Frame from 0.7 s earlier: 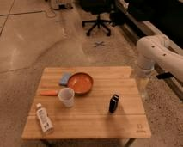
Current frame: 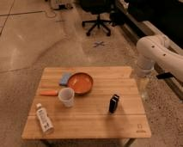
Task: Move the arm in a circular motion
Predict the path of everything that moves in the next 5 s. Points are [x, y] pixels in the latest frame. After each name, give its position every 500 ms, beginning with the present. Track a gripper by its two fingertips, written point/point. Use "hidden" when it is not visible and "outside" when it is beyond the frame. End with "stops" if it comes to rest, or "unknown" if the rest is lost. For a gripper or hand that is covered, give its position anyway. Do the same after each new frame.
robot's right gripper: [140, 93]/[130, 79] [140, 93]/[130, 79] [138, 92]/[128, 79] [119, 84]/[110, 73] [102, 81]/[93, 70] [91, 85]/[81, 74] [88, 93]/[76, 82] [92, 102]/[80, 90] [102, 110]/[88, 96] [111, 106]/[98, 92] [116, 99]/[105, 85]

